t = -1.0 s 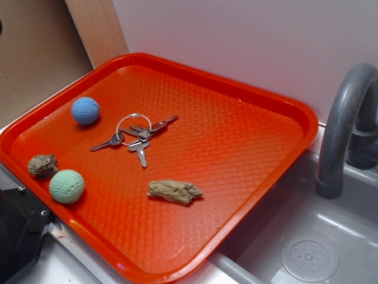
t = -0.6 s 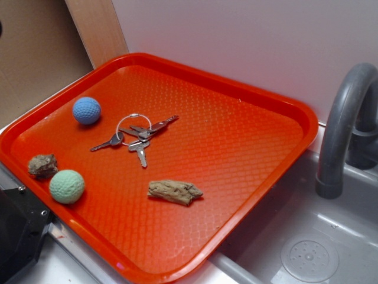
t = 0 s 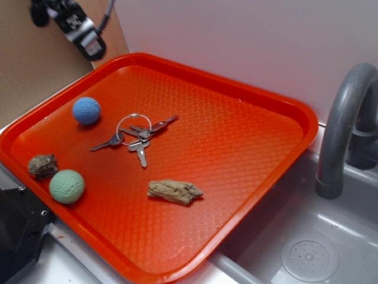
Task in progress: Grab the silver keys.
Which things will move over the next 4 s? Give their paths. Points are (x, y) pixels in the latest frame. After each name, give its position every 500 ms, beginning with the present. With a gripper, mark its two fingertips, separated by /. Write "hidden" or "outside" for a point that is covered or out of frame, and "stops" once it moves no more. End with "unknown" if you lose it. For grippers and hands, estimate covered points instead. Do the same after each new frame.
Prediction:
silver keys on a ring: (137, 135) (137, 135) (137, 135) (137, 135) (137, 135) (137, 136) (137, 137) (134, 133) (116, 111)
robot's right gripper: (79, 31)/(96, 47) (123, 83)/(123, 100) (101, 115)/(95, 139) (95, 98)/(93, 123) (116, 101)/(116, 122) (132, 115)/(132, 135) (141, 116)/(141, 131) (141, 122)/(141, 130) (109, 84)/(111, 91)

